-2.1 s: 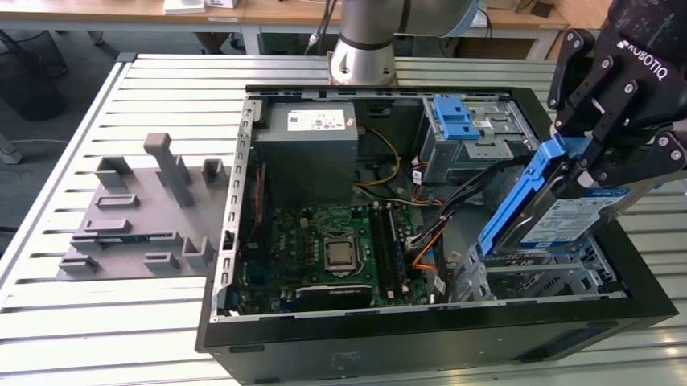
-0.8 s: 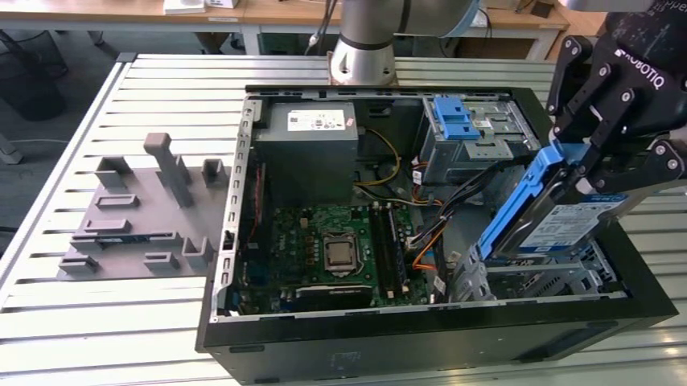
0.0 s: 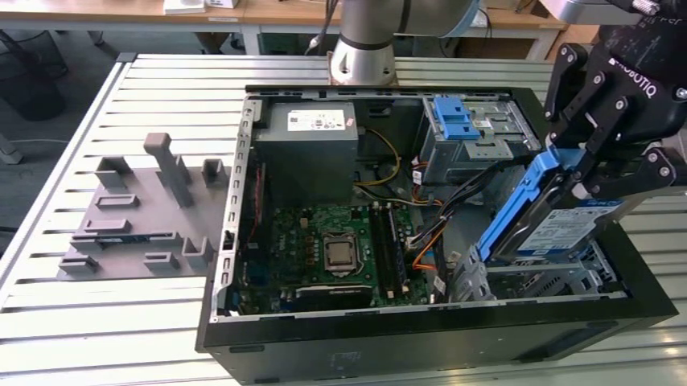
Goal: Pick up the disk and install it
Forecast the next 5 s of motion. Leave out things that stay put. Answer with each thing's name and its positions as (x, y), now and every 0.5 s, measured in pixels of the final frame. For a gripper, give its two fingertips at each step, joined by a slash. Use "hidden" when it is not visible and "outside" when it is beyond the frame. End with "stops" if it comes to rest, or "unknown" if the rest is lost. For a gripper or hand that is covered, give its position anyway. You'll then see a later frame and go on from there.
hard disk in blue caddy: (564, 209) (561, 211) (559, 213) (559, 213) (559, 213) (560, 212) (558, 213) (557, 215) (556, 215) (556, 216) (535, 247)
gripper: (546, 176)/(559, 201) (544, 178)/(558, 203) (543, 181)/(556, 205) (540, 184)/(553, 208) (540, 182)/(553, 207) (539, 181)/(552, 206) (538, 182)/(551, 207) (537, 184)/(550, 209) stops

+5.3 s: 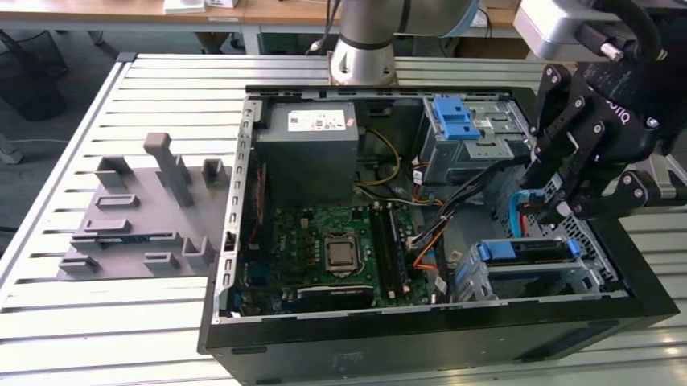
gripper: (531, 186)/(547, 218) (528, 195)/(541, 222) (528, 210)/(531, 218) (526, 218)/(526, 219) (525, 217)/(525, 217) (522, 218)/(522, 218) (522, 217)/(522, 218) (522, 217)/(522, 218) (525, 217)/(525, 218) (535, 217)/(536, 218) (550, 216)/(550, 217)

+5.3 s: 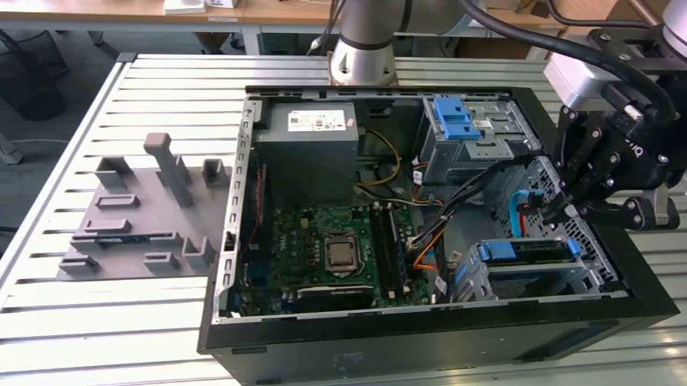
gripper: (557, 216)/(557, 216) (564, 216)/(564, 216) (566, 215)/(567, 216) (572, 214)/(572, 215) (572, 213)/(572, 214) (571, 208)/(571, 209) (567, 202)/(568, 202) (562, 198)/(562, 199) stops

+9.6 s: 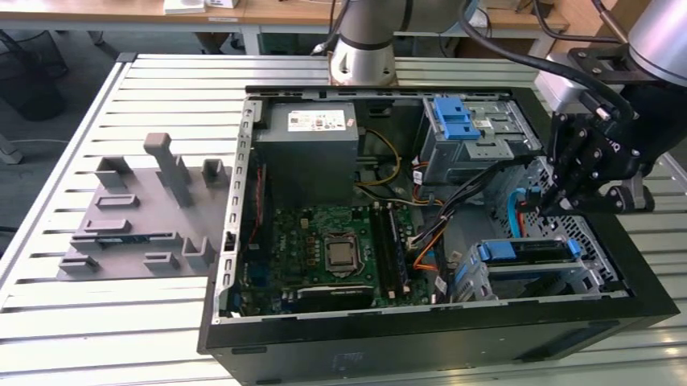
red-wired black power connector: (527, 208) (530, 209) (533, 210) (536, 211) (538, 213) (539, 216) (540, 219) (541, 221) stops
gripper: (551, 206)/(553, 211) (551, 207)/(553, 212) (551, 208)/(554, 213) (552, 213)/(555, 218) (553, 218)/(556, 223) (555, 225)/(558, 230) (554, 227)/(557, 233) (555, 231)/(557, 236) (552, 233)/(555, 238) stops

